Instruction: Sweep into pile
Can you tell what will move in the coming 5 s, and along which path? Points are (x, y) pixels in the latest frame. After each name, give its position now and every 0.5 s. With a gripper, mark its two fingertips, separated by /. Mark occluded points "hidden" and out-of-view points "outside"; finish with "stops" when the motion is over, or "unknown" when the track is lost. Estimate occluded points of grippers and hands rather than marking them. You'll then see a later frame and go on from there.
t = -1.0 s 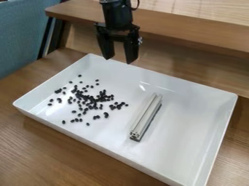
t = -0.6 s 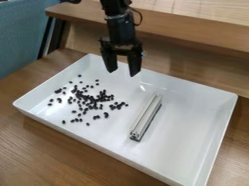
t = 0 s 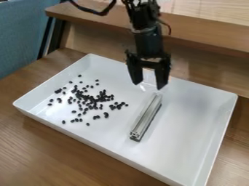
silver aluminum extrusion bar: (146, 116) (146, 116) (146, 116) (145, 116) (140, 116) (129, 116) (118, 114) (107, 109) (97, 99) (89, 95) (74, 93)
black beans: (88, 101) (88, 101) (88, 101) (88, 101) (88, 100) (88, 100) (87, 100) (84, 98) (80, 96) (74, 94) (67, 94)
black robot gripper: (137, 84)/(160, 89) (136, 103)/(161, 110) (136, 114)/(161, 122) (137, 117)/(155, 124) (133, 119)/(146, 125) (122, 118)/(135, 125) (110, 116)/(122, 123) (99, 109)/(110, 117) (90, 99)/(101, 106) (82, 95)/(93, 102) (68, 93)/(79, 100)

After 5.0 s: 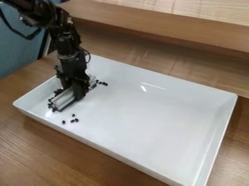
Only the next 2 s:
black robot gripper: (68, 93)/(79, 100) (65, 93)/(80, 101) (62, 93)/(82, 102) (61, 85)/(82, 92) (62, 72)/(82, 75)

